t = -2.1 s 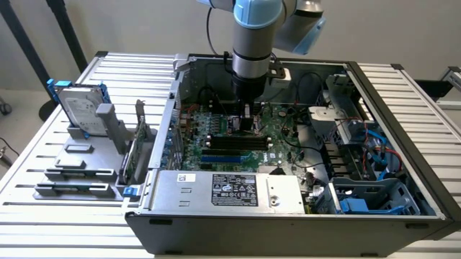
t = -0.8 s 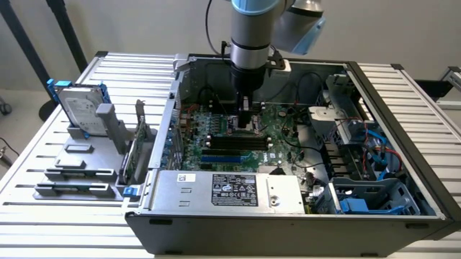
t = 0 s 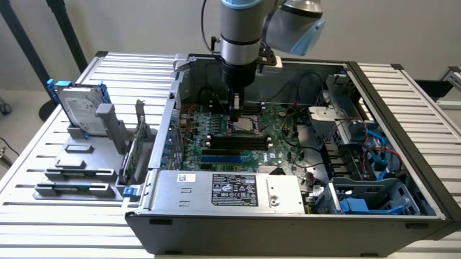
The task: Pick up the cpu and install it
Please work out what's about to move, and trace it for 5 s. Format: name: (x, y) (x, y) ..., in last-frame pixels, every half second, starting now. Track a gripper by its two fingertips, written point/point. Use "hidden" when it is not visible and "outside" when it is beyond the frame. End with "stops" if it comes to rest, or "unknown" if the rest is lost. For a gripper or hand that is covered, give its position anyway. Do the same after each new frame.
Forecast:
gripper: (234, 125)/(234, 116) (228, 121)/(228, 119) (227, 120)/(227, 120) (227, 120)/(227, 120) (227, 120)/(227, 120) (227, 119)/(227, 119) (227, 120)/(227, 120) (231, 120)/(231, 120) (239, 116)/(239, 116) (248, 113)/(248, 113) (258, 111)/(258, 111)

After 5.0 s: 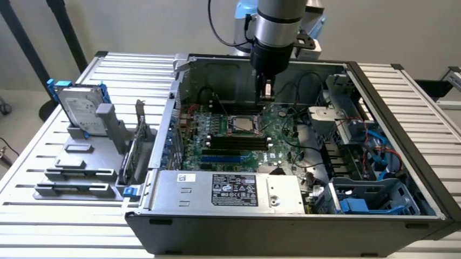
gripper: (258, 111)/(258, 111) (267, 111)/(267, 111) (275, 112)/(275, 111) (282, 112)/(282, 112) (285, 112)/(284, 111) (284, 113)/(284, 113) (283, 115)/(283, 115) (282, 115)/(282, 115) (280, 115)/(280, 115) (276, 115)/(276, 114) (272, 114)/(272, 114)

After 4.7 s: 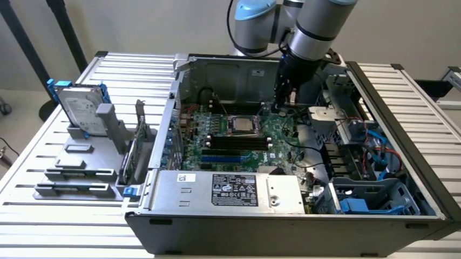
metal CPU socket load plate: (258, 117) (253, 119) (248, 121) (244, 123) stops
gripper: (275, 114)/(275, 114) (270, 114)/(270, 114) (264, 114)/(264, 114) (258, 114)/(258, 114) (251, 115)/(251, 114) (244, 115)/(244, 115) (238, 114)/(238, 114) (234, 113)/(234, 113) (233, 115)/(233, 115) (233, 117)/(233, 117) (231, 120)/(231, 120)

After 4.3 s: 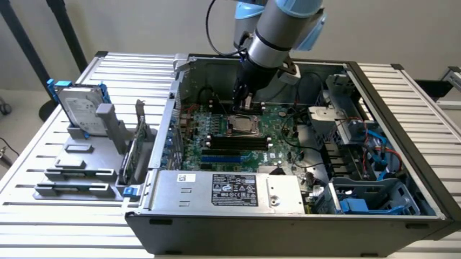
gripper: (233, 116)/(233, 116) (232, 119)/(232, 119) (230, 121)/(230, 121) (230, 123)/(230, 123) (230, 125)/(230, 124) (229, 126)/(229, 125) (229, 125)/(229, 125) (226, 123)/(226, 123) (221, 123)/(221, 123) stops

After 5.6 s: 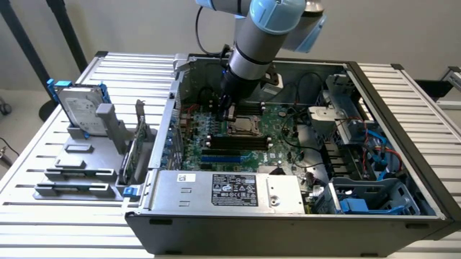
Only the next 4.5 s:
gripper: (219, 123)/(219, 123) (218, 122)/(218, 122) (216, 117)/(216, 117) (216, 116)/(216, 116) (216, 115)/(216, 115) (214, 114)/(214, 114) (212, 113)/(212, 113) (211, 111)/(211, 111) (212, 108)/(212, 108) (213, 105)/(213, 105)

